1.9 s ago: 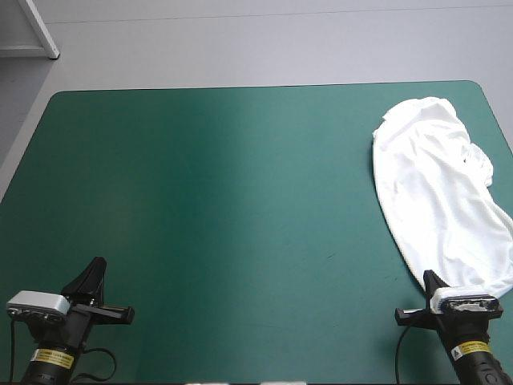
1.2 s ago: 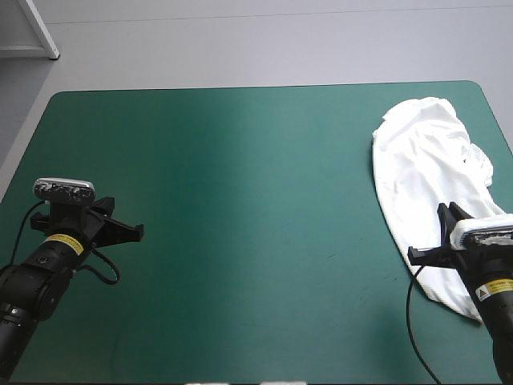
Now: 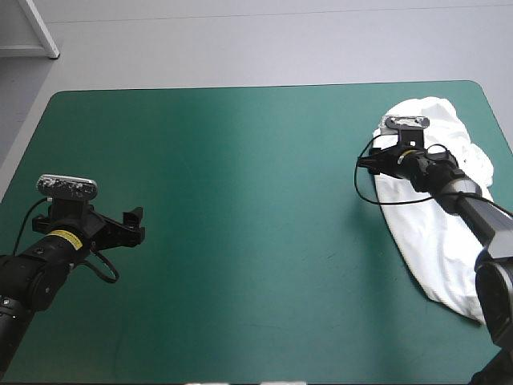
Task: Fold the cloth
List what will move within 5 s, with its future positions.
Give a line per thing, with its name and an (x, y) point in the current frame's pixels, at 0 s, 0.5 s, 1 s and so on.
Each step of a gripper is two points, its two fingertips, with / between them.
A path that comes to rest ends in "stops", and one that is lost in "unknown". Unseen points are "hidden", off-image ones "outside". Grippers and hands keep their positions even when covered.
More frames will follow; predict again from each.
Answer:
white T-shirt: (443, 205) (443, 205) (429, 199) (355, 209) (270, 243) (258, 251) stops
left gripper: (87, 206)/(140, 209) (95, 212)/(147, 216) (95, 211)/(147, 217) (90, 206)/(141, 211) (64, 195)/(120, 194) (62, 197)/(120, 197) (98, 204)/(148, 207) (143, 181)/(177, 186) (172, 184)/(197, 187) (181, 185)/(185, 186) (178, 191)/(182, 192)
right gripper: (374, 154)/(407, 156) (378, 159)/(392, 159) (356, 163)/(363, 162) (273, 211)/(277, 208) (199, 282)/(201, 277) (184, 288)/(200, 261) (259, 257)/(302, 235) (343, 297)/(399, 287) (366, 313)/(422, 307) (365, 301)/(417, 298) (360, 288)/(398, 284)

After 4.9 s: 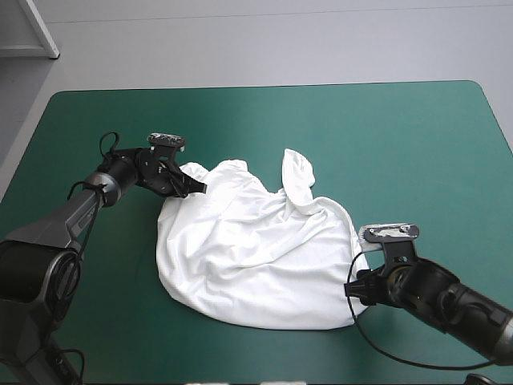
white T-shirt: (257, 250) (256, 250) (254, 243) (249, 164) (244, 143) (244, 196) (245, 221) (249, 218) stops
left gripper: (178, 191)/(182, 192) (177, 192)/(181, 193) (165, 176)/(169, 176) (89, 93)/(96, 93) (1, 106)/(1, 106) (28, 120)/(34, 120) (142, 144)/(147, 144) (158, 143)/(171, 144) (114, 130)/(151, 131) (136, 144)/(165, 141) (154, 152)/(168, 151)
right gripper: (361, 288)/(403, 284) (355, 285)/(369, 281) (363, 252)/(368, 251) (439, 149)/(445, 147) outside (476, 79)/(481, 78) (325, 117)/(330, 115) (313, 133)/(327, 130) (335, 147)/(373, 137) (323, 261)/(347, 239) (295, 313)/(312, 288)

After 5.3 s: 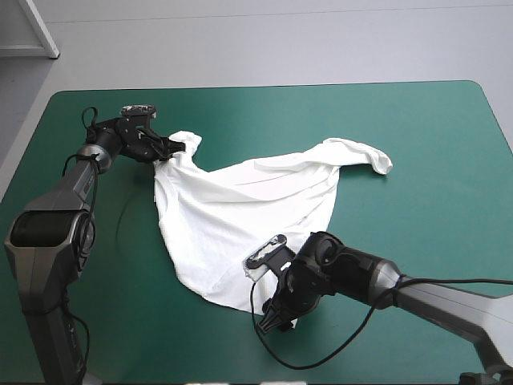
white T-shirt: (251, 217) (251, 217) (247, 210) (242, 161) (247, 108) (253, 129) (225, 171) (239, 170) (238, 189) stops
left gripper: (161, 156)/(167, 155) (163, 156)/(167, 156) (157, 154)/(161, 154) (112, 86)/(117, 86) (49, 5)/(55, 5) (20, 4)/(26, 4) (68, 28)/(74, 29) (130, 72)/(136, 72) (145, 99)/(161, 97) (122, 121)/(150, 118) (106, 207)/(138, 203)
right gripper: (277, 323)/(293, 299) (265, 311)/(272, 302) (270, 285)/(273, 281) (335, 172)/(340, 168) (407, 53)/(414, 50) outside (359, 25)/(366, 23) (355, 55)/(361, 54) (330, 83)/(346, 82) (338, 89)/(377, 85) (362, 218)/(403, 210)

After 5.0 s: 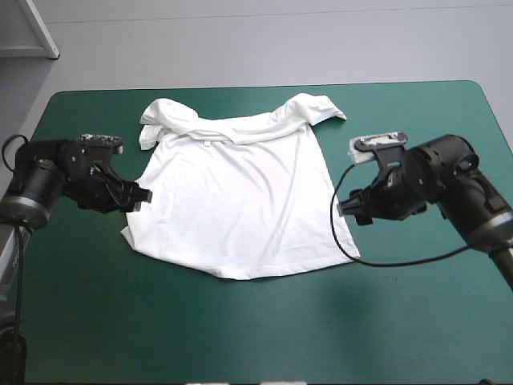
white T-shirt: (238, 190) (238, 190) (238, 190) (238, 190) (238, 189) (237, 161) (196, 118) (193, 128) (208, 164) (226, 144) (247, 129)
left gripper: (106, 207)/(138, 203) (121, 234)/(150, 231) (127, 233)/(144, 231) (133, 232)/(137, 232) (132, 230)/(136, 230) (116, 159)/(120, 159) (29, 48)/(30, 48) (1, 8)/(4, 8) (4, 1)/(10, 1) (85, 56)/(91, 56) (142, 164)/(146, 164)
right gripper: (362, 218)/(403, 210) (373, 254)/(414, 245) (356, 251)/(389, 244) (339, 248)/(364, 243) (349, 242)/(354, 241) (358, 177)/(363, 176) (432, 49)/(438, 47) (460, 4)/(466, 3) (464, 0)/(471, 0) (361, 43)/(367, 43) (323, 127)/(327, 127)

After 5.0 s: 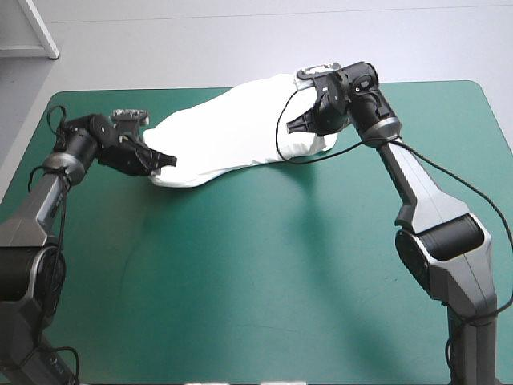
white T-shirt: (248, 128) (251, 173) (258, 216) (261, 238) (261, 238) (261, 238) (261, 238) (261, 238) (261, 238) (261, 238) (256, 198)
left gripper: (146, 172)/(150, 172) (133, 248)/(138, 248) (127, 302)/(131, 302) (121, 327)/(136, 325) (109, 309)/(149, 302) (119, 265)/(153, 260) (129, 223)/(156, 218) (142, 216)/(154, 214) (150, 213)/(154, 213) (151, 213)/(155, 213) (124, 156)/(128, 156)
right gripper: (320, 133)/(325, 132) (360, 229)/(365, 229) (398, 308)/(403, 308) (407, 341)/(421, 338) (394, 334)/(432, 325) (389, 317)/(429, 308) (384, 298)/(424, 290) (354, 237)/(390, 231) (339, 191)/(367, 186) (343, 188)/(356, 186) (370, 143)/(375, 142)

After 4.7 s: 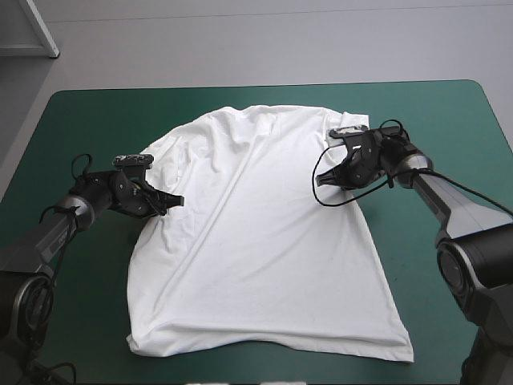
white T-shirt: (261, 237) (251, 158) (247, 121) (251, 109) (258, 125) (269, 150) (277, 212) (278, 240) (280, 246) stops
left gripper: (151, 213)/(155, 213) (96, 99)/(101, 100) (81, 32)/(87, 33) (105, 25)/(110, 26) (142, 84)/(147, 84) (162, 149)/(166, 149) (134, 251)/(138, 252) (127, 288)/(138, 288) (121, 269)/(153, 264) (113, 245)/(149, 237) (112, 243)/(148, 235)
right gripper: (345, 187)/(350, 186) (394, 99)/(399, 98) (395, 39)/(400, 38) (373, 23)/(378, 23) (365, 83)/(370, 82) (377, 158)/(382, 157) (408, 263)/(413, 262) (409, 288)/(422, 287) (402, 251)/(440, 247) (420, 243)/(460, 241) (417, 244)/(450, 249)

